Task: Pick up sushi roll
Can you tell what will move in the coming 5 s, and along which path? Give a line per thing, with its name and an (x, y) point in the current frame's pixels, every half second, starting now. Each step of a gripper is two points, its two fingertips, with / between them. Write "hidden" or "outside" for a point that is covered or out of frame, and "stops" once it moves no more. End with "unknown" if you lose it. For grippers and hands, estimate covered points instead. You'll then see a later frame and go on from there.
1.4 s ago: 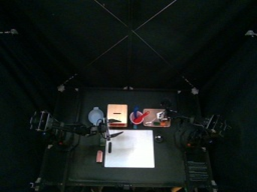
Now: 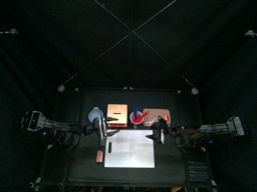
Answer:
robot's left gripper: (117, 122)/(118, 133) (116, 126)/(116, 136) (116, 127)/(116, 137) (113, 124)/(113, 134) (108, 125)/(110, 132) (104, 135)/(109, 137) (106, 130)/(110, 131) (110, 136)/(115, 139) (101, 133)/(108, 136) (104, 139)/(112, 142) (100, 137)/(108, 140)
robot's right gripper: (147, 139)/(147, 130) (145, 141)/(144, 133) (144, 141)/(143, 133) (129, 143)/(130, 135) (125, 145)/(126, 137) (133, 143)/(134, 135) (135, 141)/(137, 133) (136, 141)/(138, 133) (136, 141)/(138, 134) (138, 142)/(139, 134) (140, 142)/(141, 134)

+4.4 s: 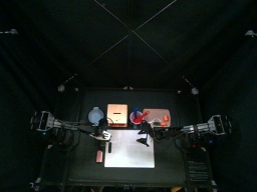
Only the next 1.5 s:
robot's left gripper: (103, 139)/(111, 142) (100, 137)/(108, 141) (99, 137)/(108, 139) (96, 138)/(105, 140)
robot's right gripper: (137, 142)/(139, 134) (139, 142)/(141, 134) (141, 142)/(142, 134) (143, 142)/(144, 134)

